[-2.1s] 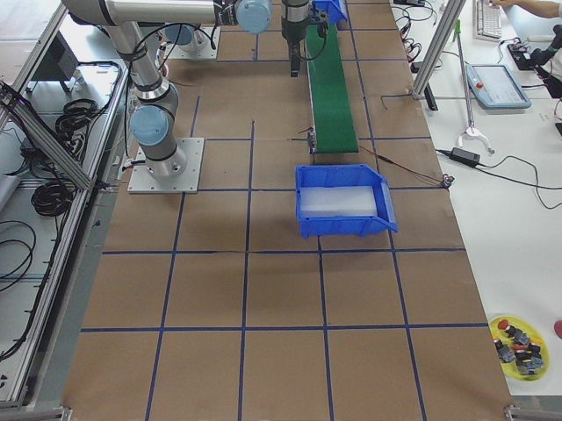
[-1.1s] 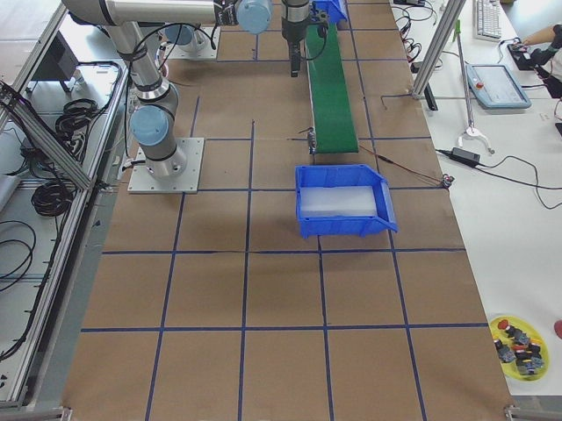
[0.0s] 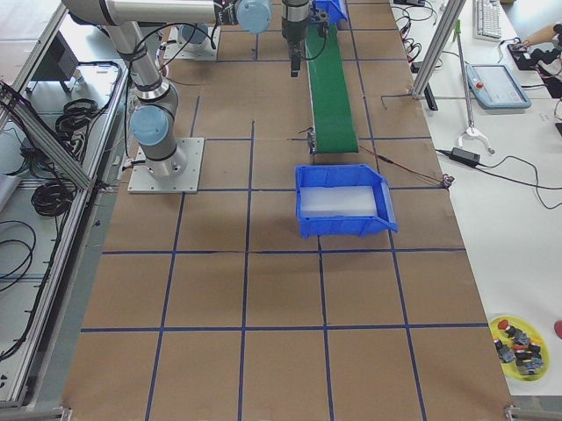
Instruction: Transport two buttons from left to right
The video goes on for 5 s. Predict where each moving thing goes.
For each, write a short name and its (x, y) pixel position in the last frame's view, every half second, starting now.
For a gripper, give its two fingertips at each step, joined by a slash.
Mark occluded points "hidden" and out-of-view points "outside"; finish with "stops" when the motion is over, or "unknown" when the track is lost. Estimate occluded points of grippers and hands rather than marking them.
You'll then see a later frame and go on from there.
robot's left gripper: outside outside outside outside outside/(295, 2) (295, 3)/(295, 12) (294, 7)/(295, 15) (294, 10)/(295, 15) (297, 3)/(297, 7) outside outside

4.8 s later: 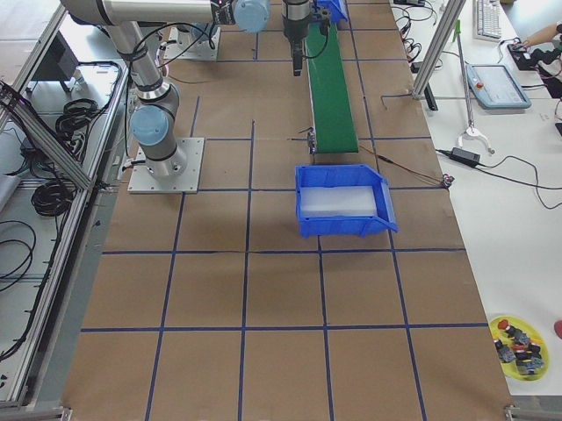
yellow-capped push button: hidden hidden hidden (320, 29) (320, 33) (320, 35) (321, 38) (321, 41) (321, 44) (322, 47) (322, 50)
robot's left gripper: outside outside (319, 4)/(320, 8) (320, 25)/(320, 30) (317, 33)/(317, 38) (319, 26)/(320, 36) (320, 4)/(321, 15) outside outside outside outside

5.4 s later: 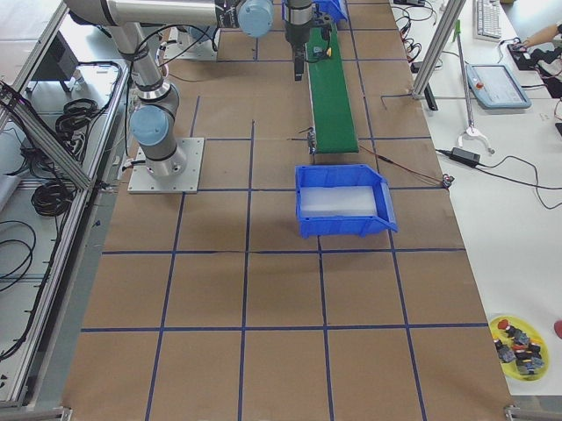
yellow-capped push button: (322, 52) (323, 55) (324, 59) (324, 62) (325, 65) (325, 68) (325, 71) (325, 74) (326, 77) (326, 80) (327, 83)
robot's left gripper: outside outside/(313, 7) (313, 5)/(313, 13) (314, 7)/(315, 15) (317, 6)/(317, 10) outside outside outside outside (317, 6)/(319, 10) (315, 19)/(316, 24)

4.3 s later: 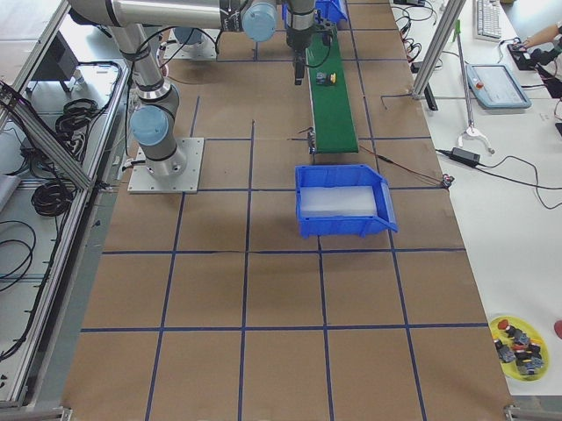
yellow-capped push button: (326, 78) (326, 82) (327, 85) (328, 88) (328, 92) (329, 95) (329, 99) (330, 103) (330, 107) (330, 110) (331, 114)
robot's left gripper: outside/(321, 2) (316, 14)/(317, 19) (315, 23)/(316, 27) (317, 27)/(318, 31) (318, 22)/(320, 30) (319, 10)/(322, 20) (312, 5)/(314, 15) outside/(297, 3) outside outside outside
robot's right gripper: (296, 67)/(298, 85) (296, 67)/(298, 85) (296, 68)/(298, 85) (296, 69)/(298, 87) (297, 70)/(298, 87) (297, 70)/(298, 87) (297, 70)/(298, 87) (315, 75)/(317, 92) (328, 90)/(331, 107) (336, 96)/(339, 114) (339, 102)/(342, 119)

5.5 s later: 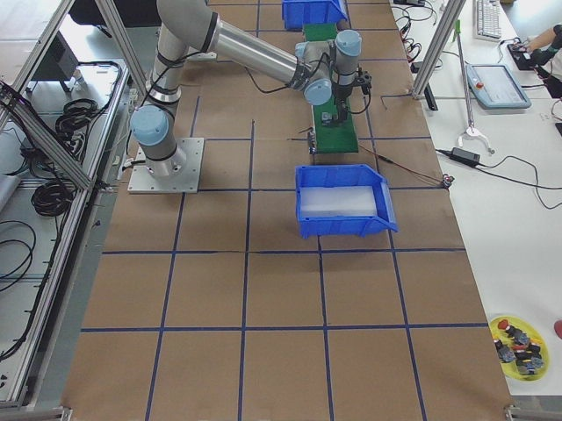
yellow-capped push button: (331, 118) (331, 121) (333, 119) (335, 117) (332, 141) (328, 167) (324, 183) (321, 191) (319, 199) stops
red-capped push button: hidden hidden hidden hidden hidden hidden (326, 70) (327, 74) (327, 78) (328, 81) (328, 84)
robot's right gripper: (336, 106)/(339, 123) (330, 111)/(333, 127) (330, 118)/(331, 125) (335, 114)/(336, 122) (338, 134)/(340, 143) (331, 167)/(332, 177) (323, 180)/(327, 191) (325, 193)/(327, 204) (317, 199)/(319, 209) (319, 197)/(320, 211) (330, 183)/(335, 207)

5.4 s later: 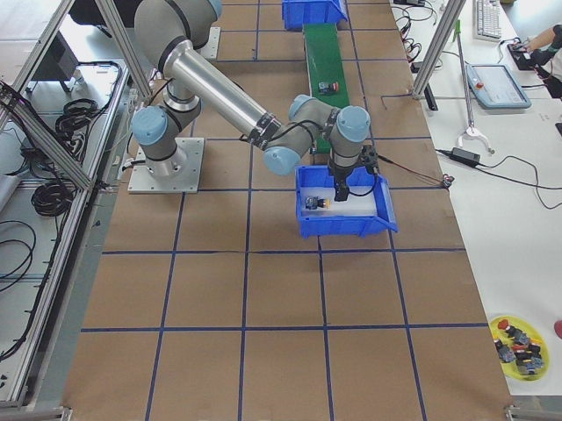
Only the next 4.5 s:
red-capped push button: (328, 87) (329, 91) (329, 95) (330, 99) (331, 103) (331, 107) (332, 111) (332, 115) (333, 118) (333, 120)
robot's right gripper: (334, 174)/(339, 198) (346, 145)/(347, 170) (350, 93)/(353, 114) (353, 65)/(360, 81) (349, 61)/(354, 78) (350, 79)/(354, 96) (347, 98)/(351, 115) (339, 108)/(341, 125) (334, 112)/(336, 128) (336, 118)/(336, 125)

